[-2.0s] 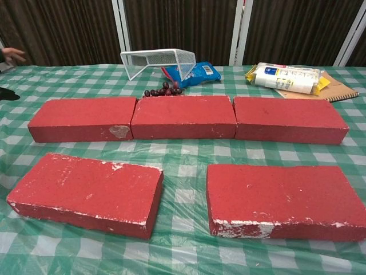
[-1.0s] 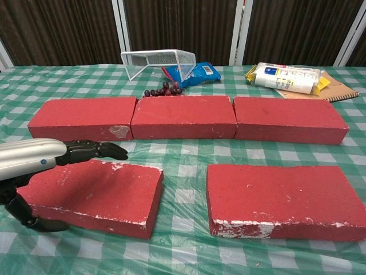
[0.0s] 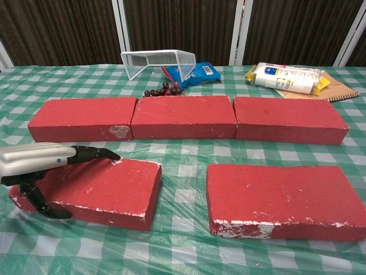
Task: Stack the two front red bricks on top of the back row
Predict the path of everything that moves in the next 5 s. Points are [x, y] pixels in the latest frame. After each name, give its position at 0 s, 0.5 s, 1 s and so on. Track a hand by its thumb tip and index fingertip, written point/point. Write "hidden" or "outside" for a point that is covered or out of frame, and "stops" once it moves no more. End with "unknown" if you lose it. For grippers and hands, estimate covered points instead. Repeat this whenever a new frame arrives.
red brick with chipped edges: [88, 187] [92, 155] [103, 111] [118, 89] [126, 98] [128, 102] stops
left robot hand: [71, 216]/[121, 159] [79, 182]/[122, 121] [96, 135]/[127, 81] [115, 107]/[138, 63] [123, 115]/[146, 72] [125, 119]/[148, 77] [124, 118]/[149, 79] [124, 116]/[150, 77] [81, 121]/[111, 75] [0, 146]/[31, 99] [0, 154]/[21, 105]
right robot hand: outside outside outside outside outside outside outside outside outside [320, 236]/[274, 158] [289, 227]/[256, 162]

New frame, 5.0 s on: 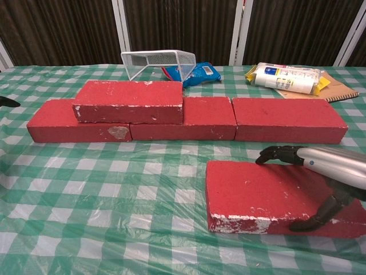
red brick with large white patch: [286, 199] [293, 165] [278, 88] [271, 71] [258, 86] [248, 95] [241, 101] [239, 102] stops
left robot hand: [0, 154]/[21, 105] [0, 155]/[18, 107] [0, 157]/[15, 109] [0, 161]/[17, 113] [0, 162]/[18, 114] [0, 163]/[19, 115] [0, 163]/[19, 115] [0, 162]/[19, 115] [0, 161]/[19, 113] [0, 156]/[18, 108] outside
right robot hand: [289, 227]/[256, 162] [292, 189]/[264, 129] [278, 108]/[257, 56] [271, 86]/[253, 45] [259, 99]/[242, 61] [249, 107]/[233, 72] [241, 113]/[231, 77] [240, 114]/[225, 74] [242, 114]/[223, 72] [295, 105]/[274, 50] outside

